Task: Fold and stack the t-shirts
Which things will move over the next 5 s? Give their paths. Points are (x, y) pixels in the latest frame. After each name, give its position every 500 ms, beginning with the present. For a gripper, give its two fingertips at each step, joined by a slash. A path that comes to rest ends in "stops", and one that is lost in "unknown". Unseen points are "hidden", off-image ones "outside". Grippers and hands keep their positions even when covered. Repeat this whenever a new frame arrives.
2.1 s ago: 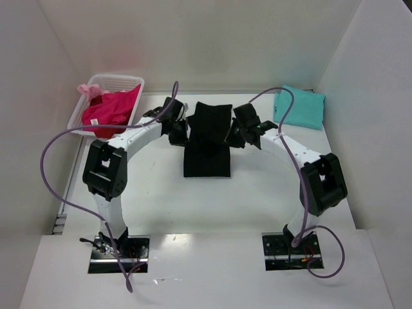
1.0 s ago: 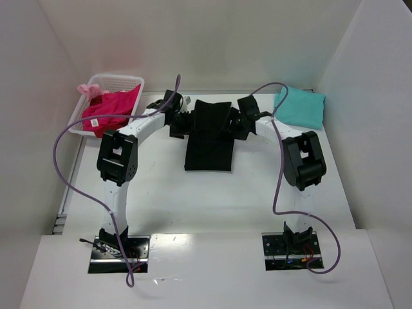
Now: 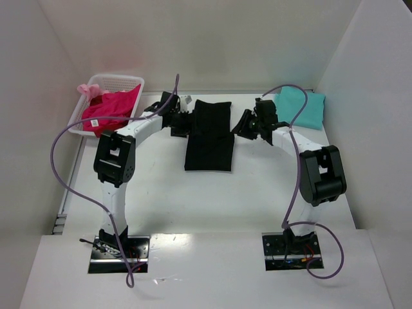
left gripper: (187, 137)/(198, 133) (187, 136)/(193, 132) (189, 134)/(193, 131) (188, 134)/(191, 131) (187, 134)/(190, 131) (185, 135)/(191, 132) (188, 137)/(191, 134) (188, 139)/(191, 135) (189, 138)/(191, 135) (186, 136)/(190, 133) (180, 142)/(188, 138)

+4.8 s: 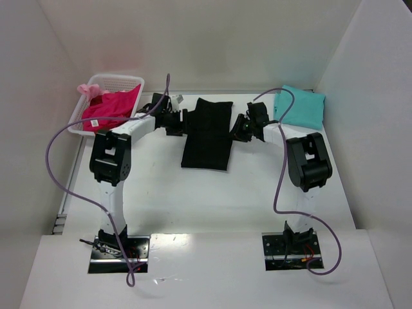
left gripper: (183, 136)/(190, 132) (174, 154)/(186, 150) (179, 168)/(192, 167) (179, 167)/(191, 166) (176, 164)/(187, 161) (180, 164)/(189, 160) (184, 166)/(190, 164) (186, 167)/(189, 165) (188, 156)/(191, 154) (190, 143)/(193, 141) (192, 130)/(195, 127)
right gripper: (234, 140)/(229, 135) (245, 151)/(232, 144) (231, 169)/(221, 165) (230, 171)/(222, 167) (228, 171)/(225, 168) (231, 166)/(228, 163) (231, 166)/(229, 163) (231, 166)/(229, 163) (234, 157)/(232, 154) (238, 147)/(236, 143) (240, 134)/(238, 131)

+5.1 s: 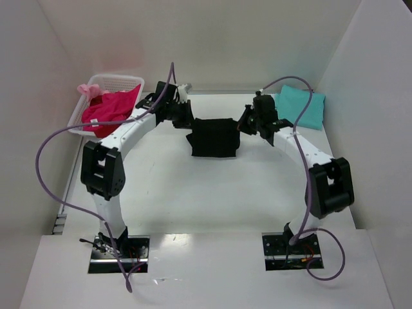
left gripper: (192, 128)/(195, 126) (194, 118)/(197, 114) (187, 112)/(196, 110) (203, 114)/(209, 113) (201, 130)/(205, 128) (198, 124)/(204, 121) (199, 113)/(206, 110) (198, 112)/(206, 109) (196, 116)/(206, 113) (195, 117)/(206, 114) (192, 118)/(203, 115)
right gripper: (239, 131)/(237, 128) (235, 127)/(232, 124) (242, 119)/(230, 112) (240, 115)/(235, 111) (238, 123)/(235, 120) (236, 119)/(233, 117) (238, 114)/(235, 111) (239, 114)/(235, 111) (236, 119)/(232, 115) (236, 120)/(233, 116) (240, 115)/(236, 111)

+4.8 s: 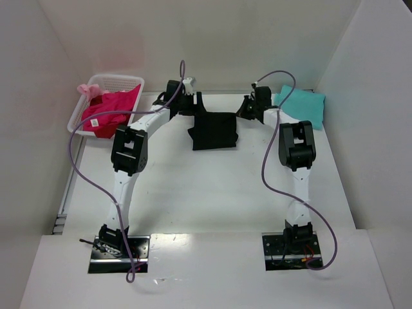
black t-shirt: (214, 131) (214, 131) (214, 131) (214, 131) (214, 131) (214, 131) (213, 131) (213, 130) (225, 116) (253, 103) (280, 104)
left gripper: (195, 116)/(207, 113) (187, 121)/(197, 118) (184, 126)/(195, 123) (182, 128)/(194, 126) (183, 128)/(195, 126) (183, 129)/(195, 127) (183, 129)/(194, 127) (183, 130)/(194, 128) (183, 130)/(196, 128) (182, 129)/(196, 128) (180, 129)/(194, 127)
right gripper: (238, 117)/(236, 114) (243, 112)/(237, 108) (243, 127)/(234, 122) (241, 134)/(231, 128) (237, 131)/(227, 125) (235, 131)/(224, 124) (235, 132)/(228, 126) (235, 130)/(231, 126) (242, 112)/(239, 109) (266, 98)/(264, 94) (295, 98)/(292, 95)

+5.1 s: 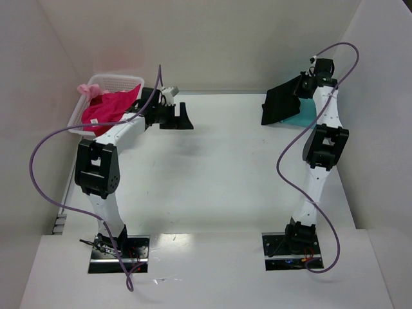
black t-shirt: (281, 102) (288, 102) (273, 101) (263, 103) (280, 102) (282, 101) (269, 88) (283, 93) (294, 101) (296, 107) (296, 108)
right gripper: (296, 97)/(294, 93) (303, 97)/(301, 93) (281, 95)/(278, 92) (272, 101)/(269, 98) (296, 101)/(293, 98) (299, 99)/(296, 96) (285, 86)/(282, 82) (299, 92)/(296, 88) (312, 98)/(306, 93) (315, 100)/(304, 92) (296, 103)/(284, 95)

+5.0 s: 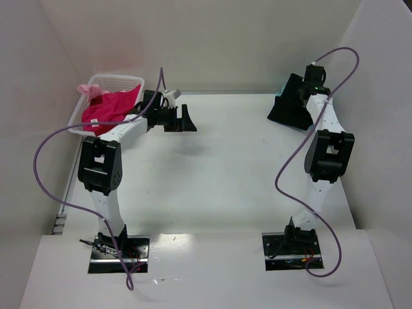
left gripper: (183, 131)/(197, 131) (180, 123)/(195, 121) stops
right gripper: (295, 103)/(283, 95) (297, 121)/(287, 114) (297, 122)/(288, 116) (300, 125)/(294, 119) (303, 122)/(298, 117) (306, 119)/(303, 115) (305, 122)/(300, 117) (302, 128)/(296, 122) (302, 128)/(297, 123) (304, 125)/(300, 120) (306, 121)/(303, 117)

